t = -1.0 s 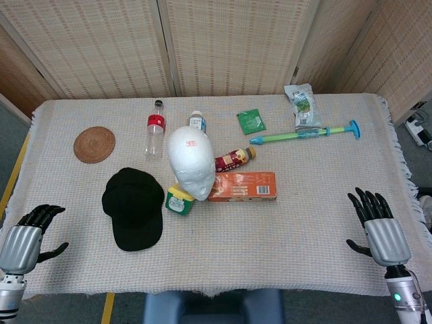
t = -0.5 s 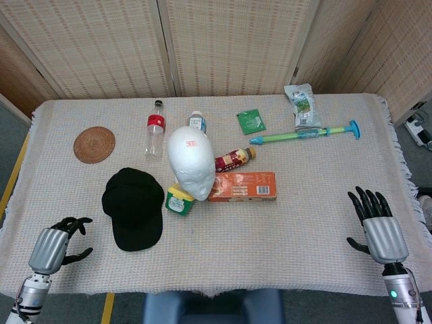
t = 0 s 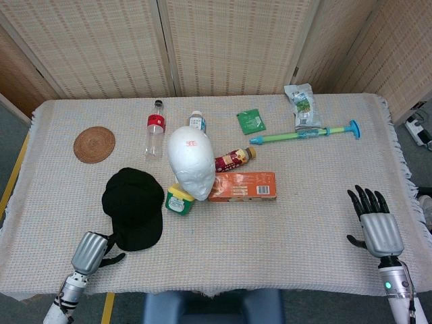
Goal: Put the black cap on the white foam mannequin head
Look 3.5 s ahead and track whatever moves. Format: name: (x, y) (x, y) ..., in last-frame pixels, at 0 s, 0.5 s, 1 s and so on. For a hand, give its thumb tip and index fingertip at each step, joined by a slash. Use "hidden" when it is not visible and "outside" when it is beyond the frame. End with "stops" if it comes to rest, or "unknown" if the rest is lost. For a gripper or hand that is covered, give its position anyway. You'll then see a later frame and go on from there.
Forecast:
black cap: (134, 208) (134, 207) (133, 202) (119, 173) (104, 126) (148, 113) (183, 149) (188, 163)
left robot hand: (125, 254)/(121, 234) (140, 252)/(137, 236) (132, 242)/(132, 228) (110, 209)/(108, 198) (90, 160)/(87, 151) (128, 146)/(124, 137) (157, 176)/(155, 167) (150, 195)/(150, 168)

